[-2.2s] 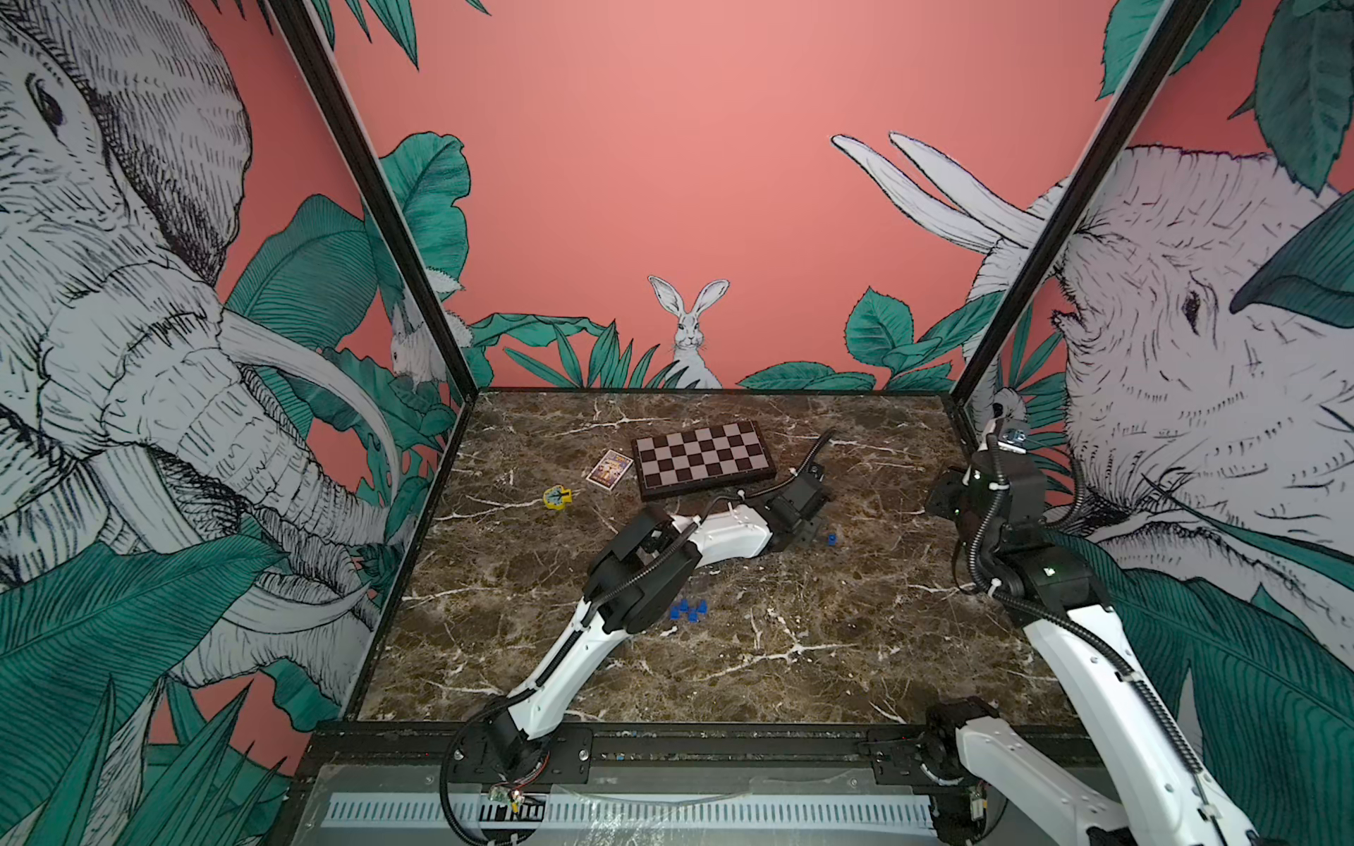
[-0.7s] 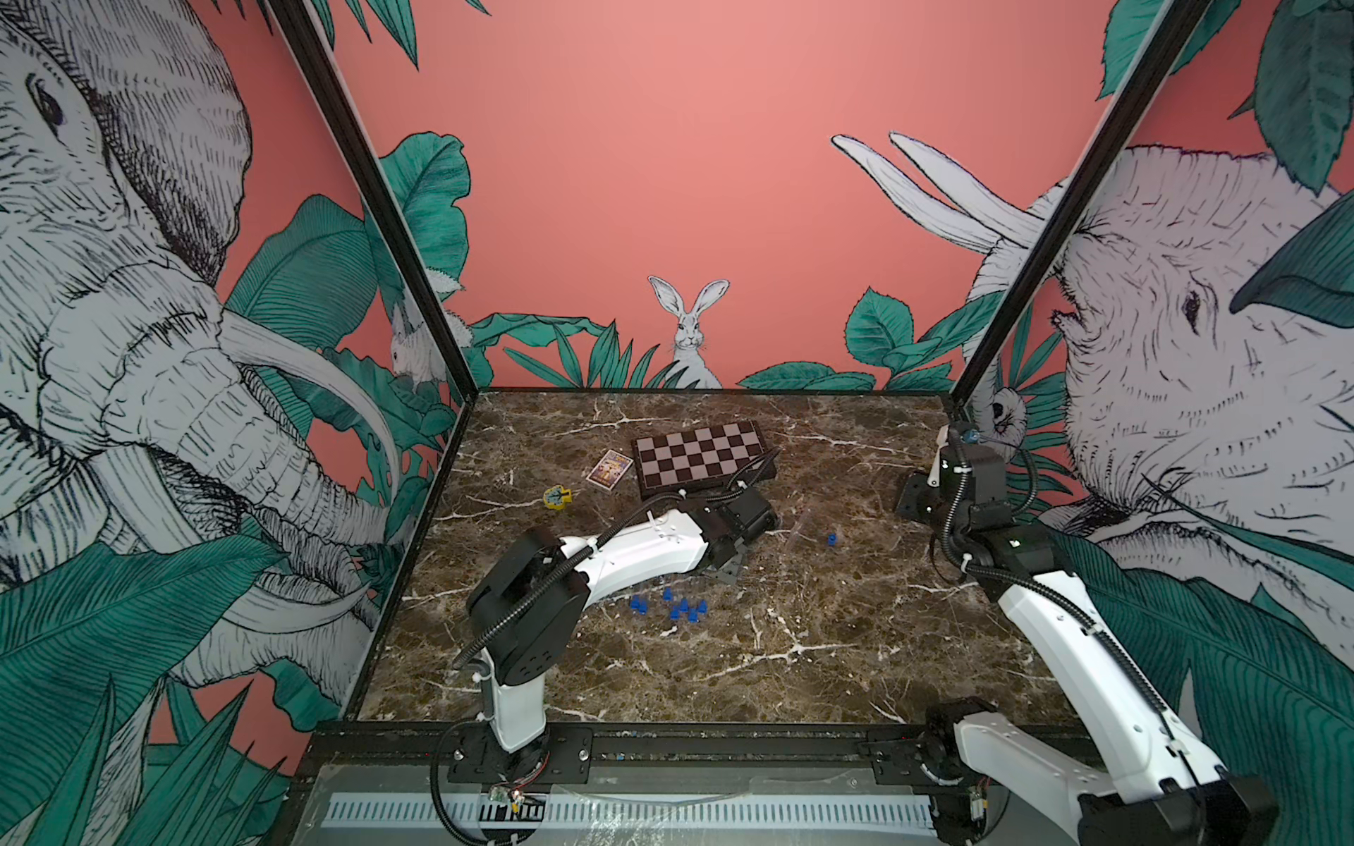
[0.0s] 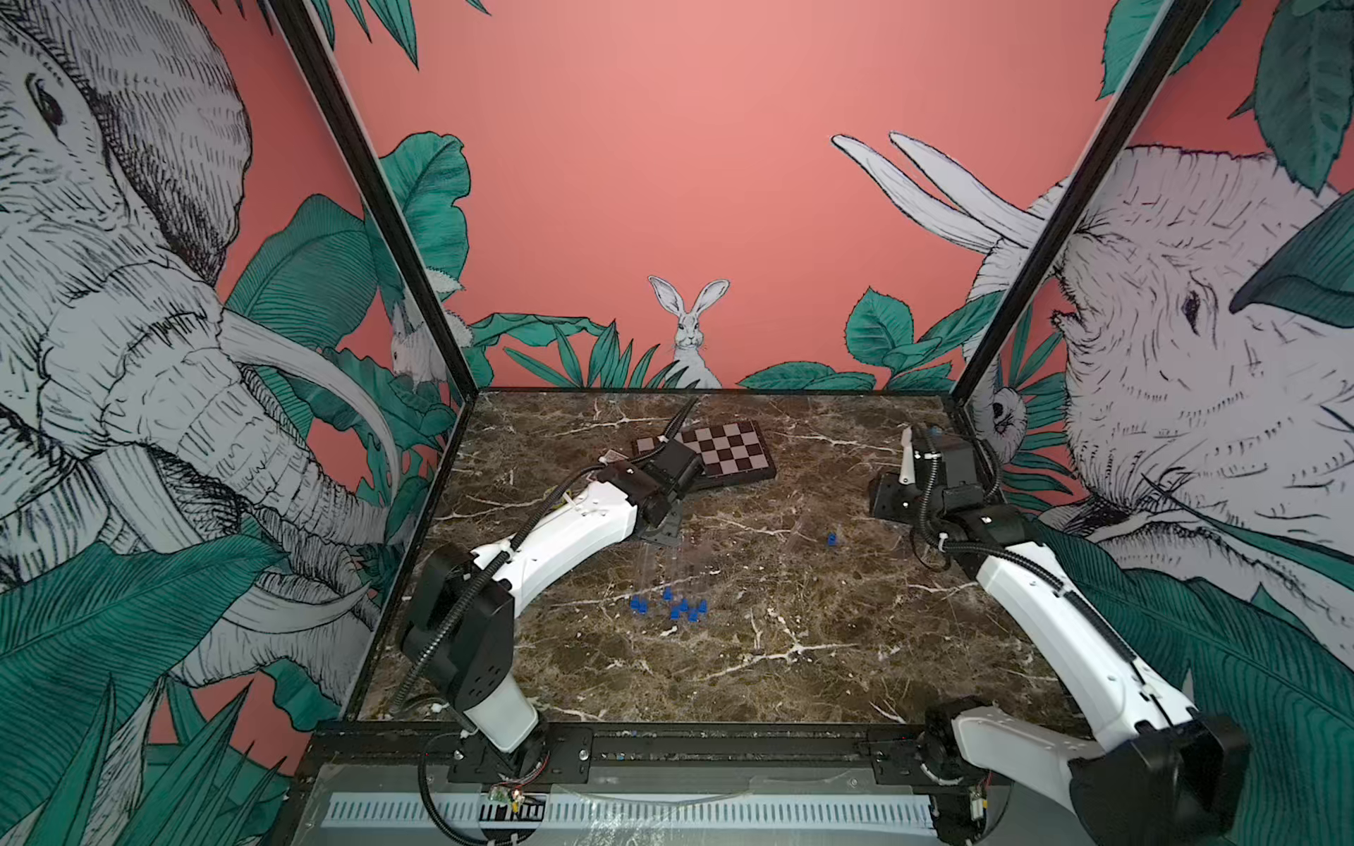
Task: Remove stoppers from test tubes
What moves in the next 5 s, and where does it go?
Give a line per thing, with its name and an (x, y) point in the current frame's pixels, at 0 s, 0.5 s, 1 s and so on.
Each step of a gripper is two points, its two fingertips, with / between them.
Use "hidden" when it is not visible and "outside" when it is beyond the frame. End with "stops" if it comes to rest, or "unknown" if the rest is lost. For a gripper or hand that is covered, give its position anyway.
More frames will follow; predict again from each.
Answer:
clear test tube with blue stopper: (700, 575) (700, 575) (700, 575) (700, 575) (707, 575) (711, 573) (728, 552) (777, 485) (780, 478) (773, 486) (768, 491)
left gripper: (673, 544)/(658, 544) (637, 533)/(622, 533) (628, 537)/(613, 539) (626, 541)/(611, 544) (622, 544)/(607, 546) (622, 544)/(607, 546) (635, 537)/(620, 539) (712, 504)/(704, 518) (744, 479)/(737, 499) (760, 462)/(752, 483) (764, 459)/(755, 476)
right gripper: (870, 508)/(882, 516) (728, 567)/(743, 575) (694, 584)/(709, 588) (692, 586)/(709, 590) (698, 584)/(711, 584) (704, 582)/(715, 580) (726, 565)/(736, 563) (775, 501)/(782, 508) (778, 493)/(785, 501) (771, 498)/(777, 506) (766, 501)/(772, 510)

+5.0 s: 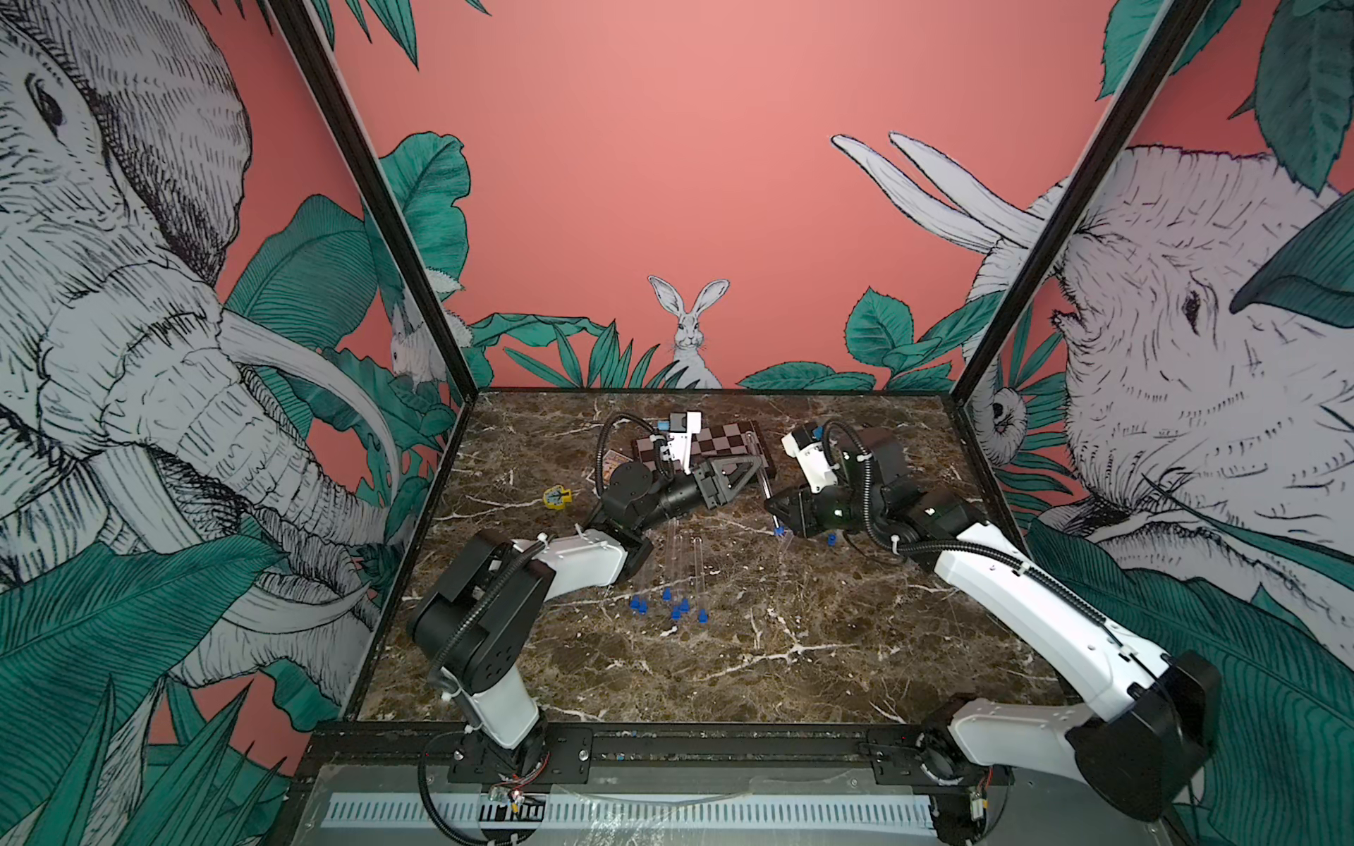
clear test tube with blue stopper: (768, 491) (762, 482) (741, 512) (737, 520) (741, 522) (745, 522) (746, 520) (756, 503) (777, 471) (788, 463) (790, 464)
left gripper: (764, 459)/(755, 476) (721, 478)/(717, 493) (736, 541)/(730, 560) (742, 537)/(737, 555) (748, 533)/(743, 549) (751, 531)/(747, 548) (749, 530)/(746, 546) (744, 517)/(745, 531) (764, 485)/(769, 496) (781, 474)/(787, 485) (781, 475)/(787, 486)
right gripper: (766, 501)/(772, 510) (762, 493)/(766, 501) (741, 514)/(745, 522) (739, 523)/(743, 532) (743, 525)/(747, 533) (744, 524)/(749, 533) (746, 512)/(754, 527) (767, 472)/(772, 487) (805, 447)/(807, 464) stops

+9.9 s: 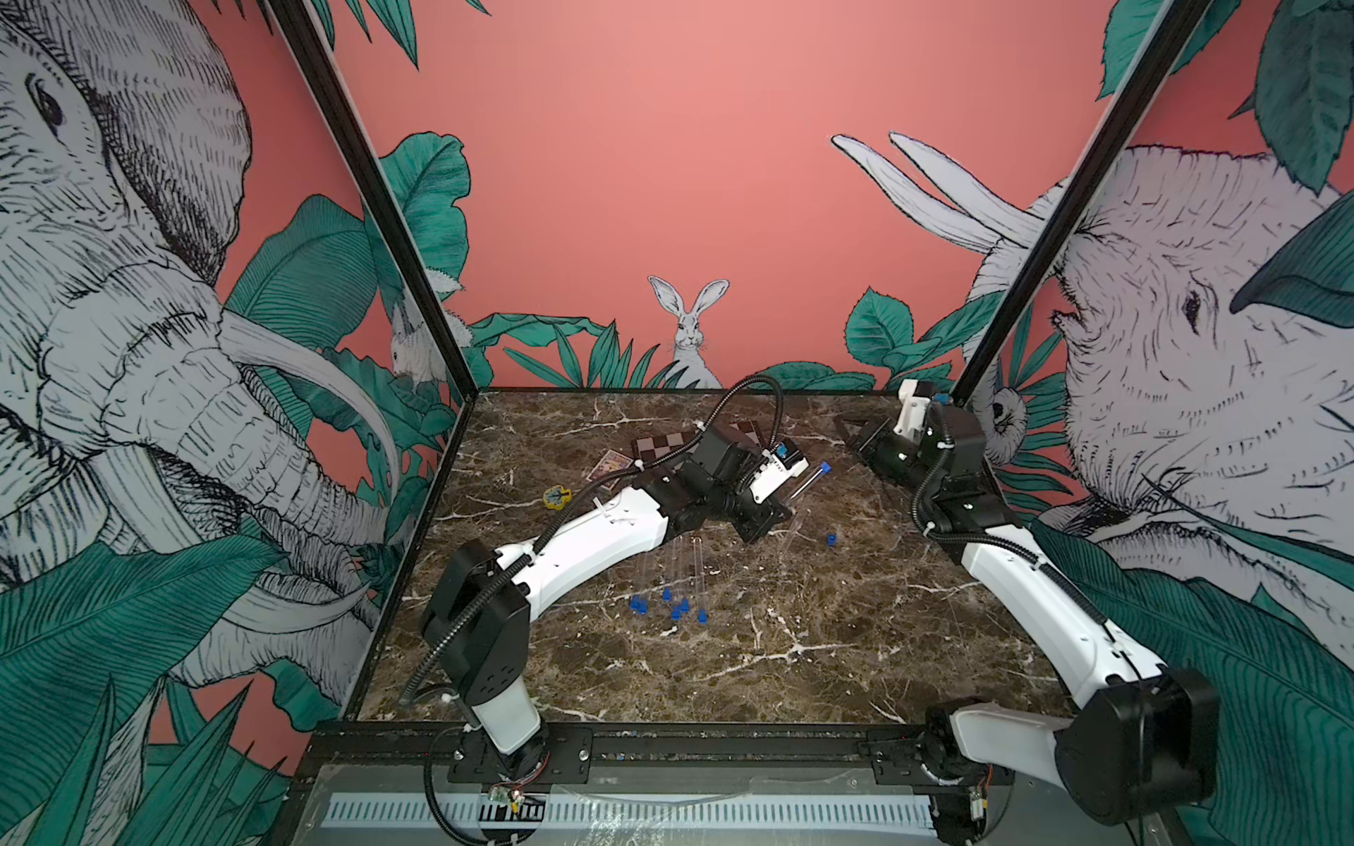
clear test tube with blue stopper: (798, 493) (798, 493) (800, 489) (800, 489) (800, 489) (803, 489) (806, 489) (808, 485) (812, 481) (796, 507) (784, 524)
left gripper: (779, 505)/(785, 516) (779, 505)/(785, 516) (779, 501)/(785, 512) (779, 501)/(785, 512) (779, 501)/(785, 512) (784, 499)/(790, 510) (787, 499)/(793, 510) (787, 496)/(793, 506) (789, 492)/(795, 502) (772, 514)/(779, 525) (763, 529)/(769, 539)
right gripper: (838, 421)/(842, 442) (827, 442)/(831, 459) (819, 457)/(823, 470) (819, 457)/(823, 470) (823, 459)/(827, 470) (830, 459)/(834, 470) (833, 459)/(837, 470) (828, 447)/(838, 466) (837, 446)/(846, 465) (892, 434)/(899, 453) (900, 428)/(907, 447)

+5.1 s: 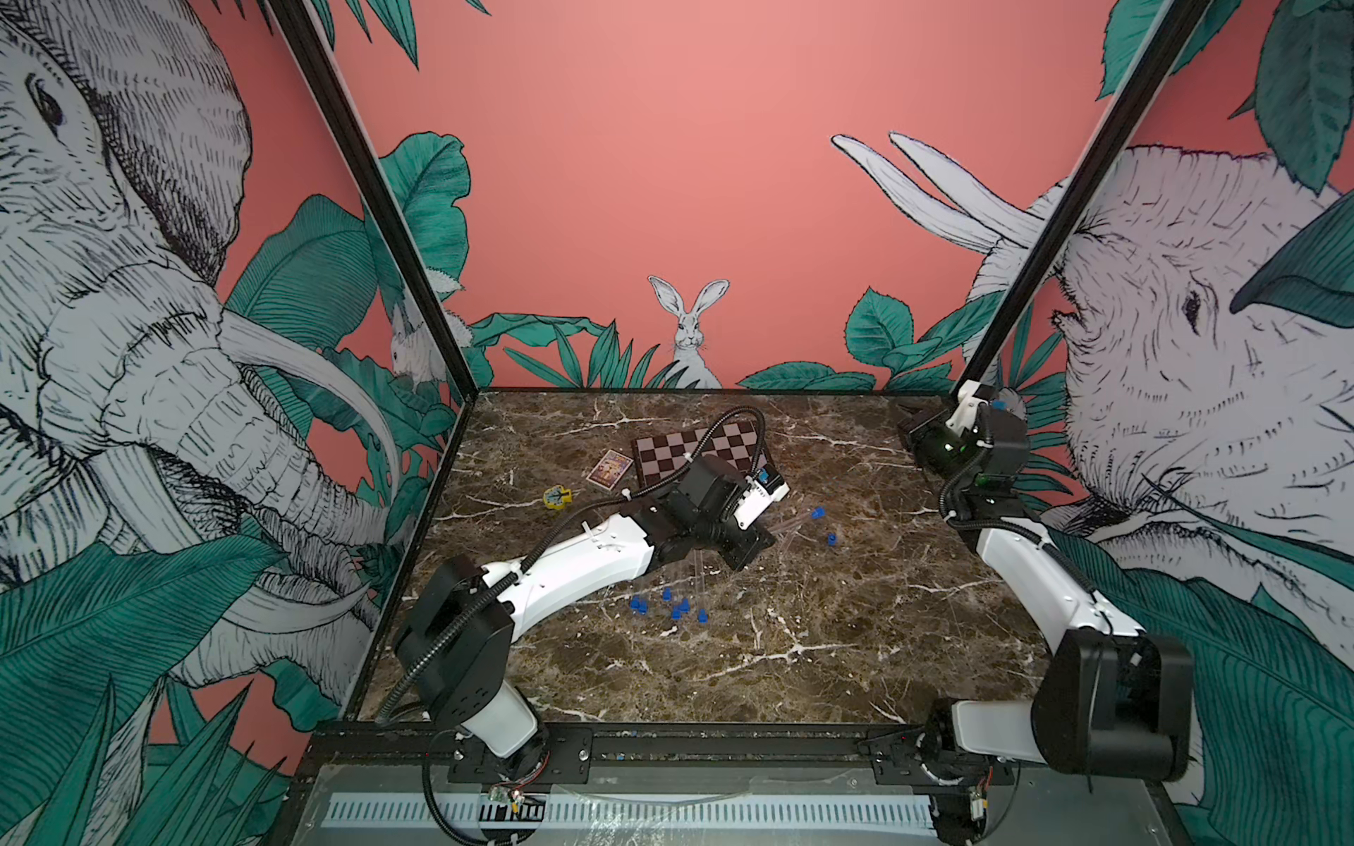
clear test tube with blue stopper: (783, 527) (789, 489) (787, 472) stops
left gripper: (762, 531)/(768, 541) (766, 499)/(772, 510) (764, 484)/(770, 495) stops
right gripper: (899, 427)/(905, 446) (863, 440)/(872, 459) (816, 438)/(821, 457) (814, 440)/(818, 457) (804, 442)/(810, 459) (806, 444)/(812, 461) (810, 420)/(817, 439) (801, 425)/(808, 444) stops

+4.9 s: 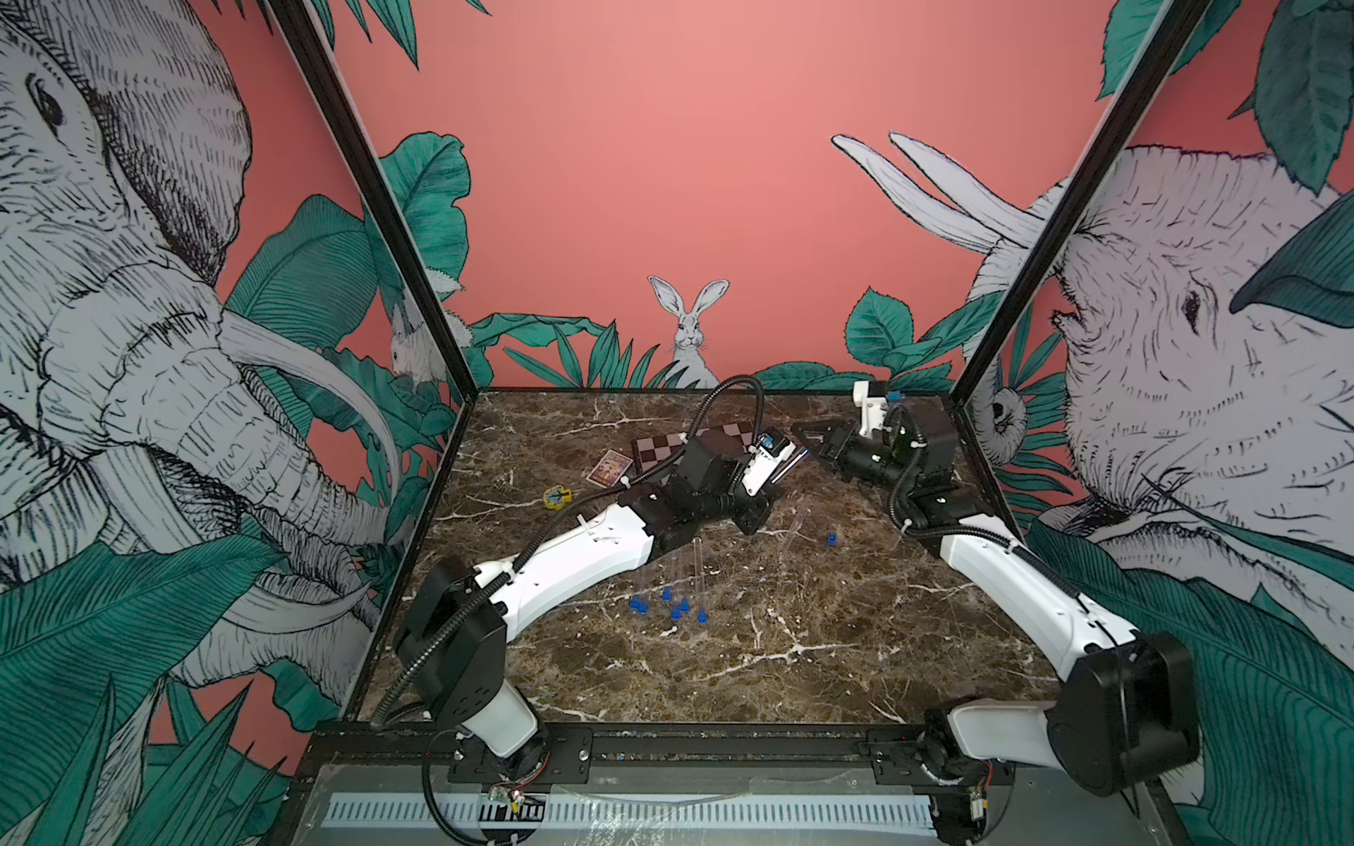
right gripper: (798, 434)/(806, 450) (795, 434)/(804, 450) (810, 434)/(817, 450) (795, 435)/(804, 453) (791, 438)/(800, 457) (797, 440)/(807, 459) (809, 433)/(818, 452) (822, 425)/(831, 444) (836, 417)/(844, 436) (842, 411)/(850, 431) (819, 423)/(829, 443)

